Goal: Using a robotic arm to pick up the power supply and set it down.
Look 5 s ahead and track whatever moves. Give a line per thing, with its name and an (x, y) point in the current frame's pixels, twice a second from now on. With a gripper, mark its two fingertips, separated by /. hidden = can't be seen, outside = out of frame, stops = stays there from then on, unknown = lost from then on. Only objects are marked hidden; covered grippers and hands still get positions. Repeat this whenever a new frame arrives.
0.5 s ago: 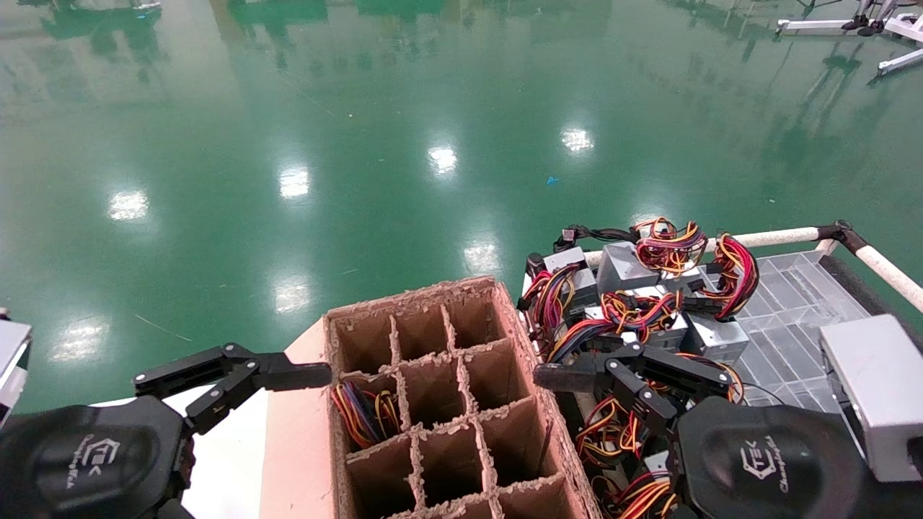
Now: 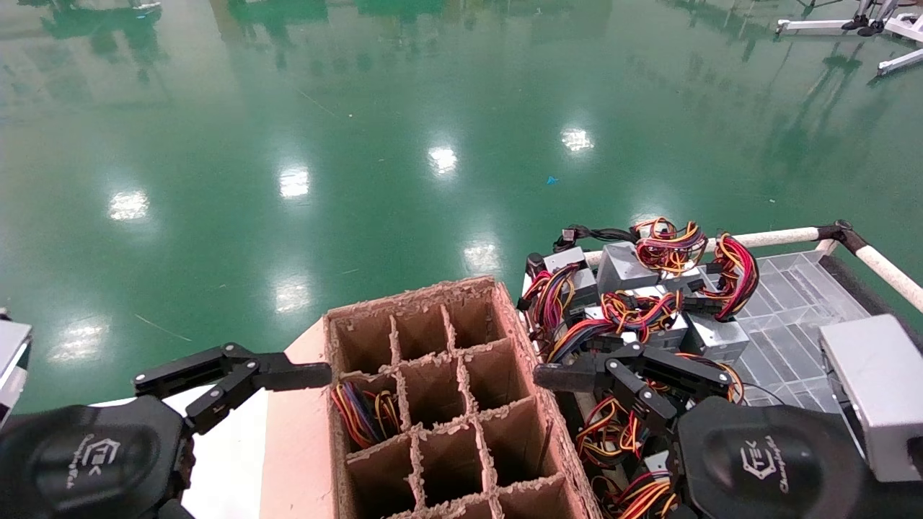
grey power supply with colored cables: (374, 427) (374, 427) (374, 427) (374, 427) (374, 427) (374, 427) (374, 427) (374, 427) (374, 427) (374, 427) (374, 399)
robot's left gripper: outside/(329, 373) outside/(329, 373) outside/(333, 377) (345, 502)/(345, 394) (356, 462)/(355, 423) (357, 446)/(357, 437) (357, 447)/(357, 436) (355, 466)/(355, 419) (342, 507)/(343, 391) outside/(332, 376) outside/(329, 373)
robot's right gripper: outside/(545, 411) outside/(545, 411) outside/(545, 411) outside/(536, 396) (456, 446)/(472, 366) (385, 429)/(405, 364) (365, 422)/(389, 364) (348, 430)/(372, 376) (341, 435)/(359, 400) (347, 433)/(354, 421) (350, 401)/(352, 398)

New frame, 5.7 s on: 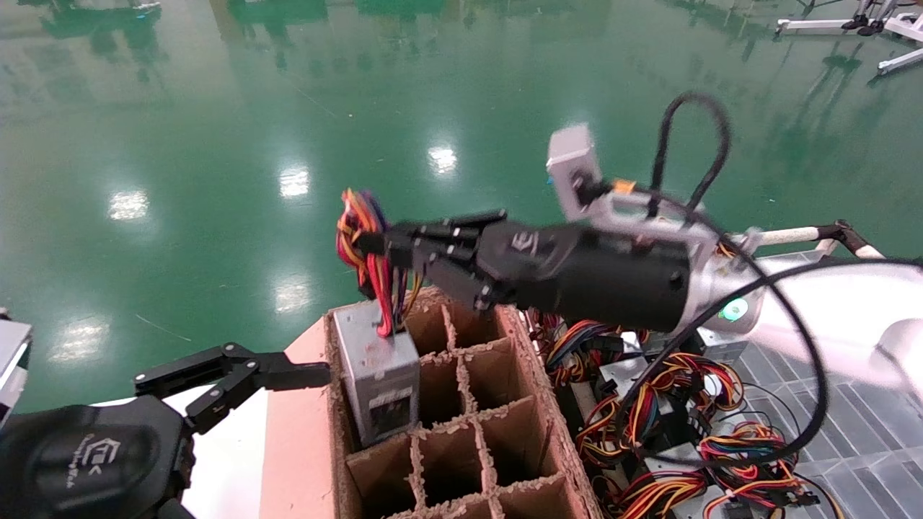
grey power supply with colored cables: (375, 336) (518, 237) (685, 234) (762, 261) (782, 293) (763, 327) (760, 355) (780, 380) (784, 398) (770, 399) (753, 404)
robot's right gripper: (378, 259)/(379, 256) (518, 157)/(519, 155) (694, 138)/(695, 135) (815, 162)/(817, 159) (844, 224)/(846, 222) (805, 265)/(807, 263) (776, 296)/(778, 294) (807, 318)/(809, 316) (835, 352)/(836, 350) (814, 352)/(816, 350) (805, 347)/(814, 339)

